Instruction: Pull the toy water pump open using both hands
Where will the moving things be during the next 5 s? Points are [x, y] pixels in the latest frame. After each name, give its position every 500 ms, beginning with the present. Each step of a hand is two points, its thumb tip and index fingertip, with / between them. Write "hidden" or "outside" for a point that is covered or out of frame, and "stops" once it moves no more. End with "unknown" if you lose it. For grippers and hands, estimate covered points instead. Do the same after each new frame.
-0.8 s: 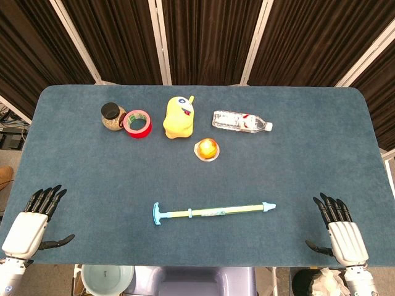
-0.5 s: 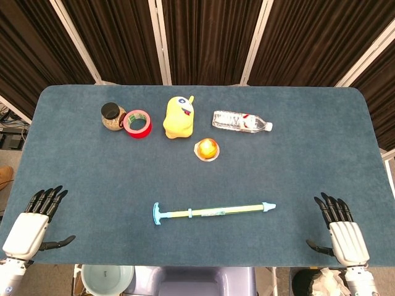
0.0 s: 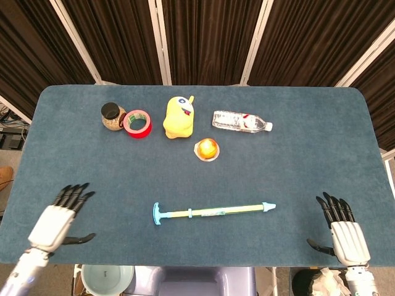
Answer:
blue and yellow toy water pump: [214, 212] [214, 212] [214, 212] [214, 212] [214, 212] [213, 212] [207, 199] [213, 202] [216, 204] [217, 206] [219, 208]
left robot hand: [95, 234]/[94, 192] [135, 231]/[137, 199] [163, 228]/[166, 204] [171, 225]/[172, 206] [172, 222]/[171, 207] [172, 220]/[170, 209] [167, 213]/[165, 203] [172, 212]/[172, 202] [175, 212]/[175, 201] stops
right robot hand: [307, 239]/[317, 197] [308, 238]/[318, 196] [309, 237]/[319, 195] [309, 236]/[320, 194] [309, 236]/[320, 194] [309, 236]/[320, 194] [308, 237]/[319, 195] [297, 233]/[303, 202] [280, 228]/[284, 205] [264, 224]/[268, 206] [260, 216]/[262, 203]

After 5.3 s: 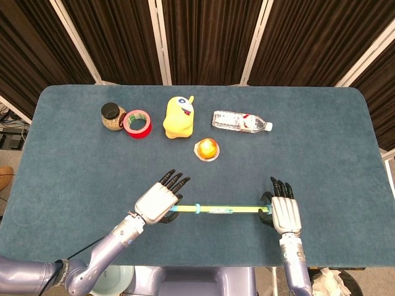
blue and yellow toy water pump: [220, 210] [221, 209] [222, 209] [222, 209] [222, 208] [224, 203] [230, 197] [238, 191] [243, 186] [249, 184] [243, 191]
left robot hand: [178, 213]/[178, 202] [179, 212]/[180, 202] [180, 212]/[180, 202] [180, 212]/[181, 202] [180, 211]/[180, 201] [177, 209]/[177, 199] [166, 207]/[165, 197] [155, 204]/[153, 194] [153, 202]/[151, 193] [148, 207]/[151, 186] [139, 218]/[149, 180]
right robot hand: [260, 210]/[261, 200] [262, 213]/[264, 203] [263, 215]/[265, 205] [264, 215]/[266, 205] [265, 214]/[267, 204] [273, 206]/[275, 196] [294, 196]/[296, 185] [318, 188]/[321, 178] [330, 184]/[334, 173] [336, 189]/[340, 179] [321, 203]/[333, 174]

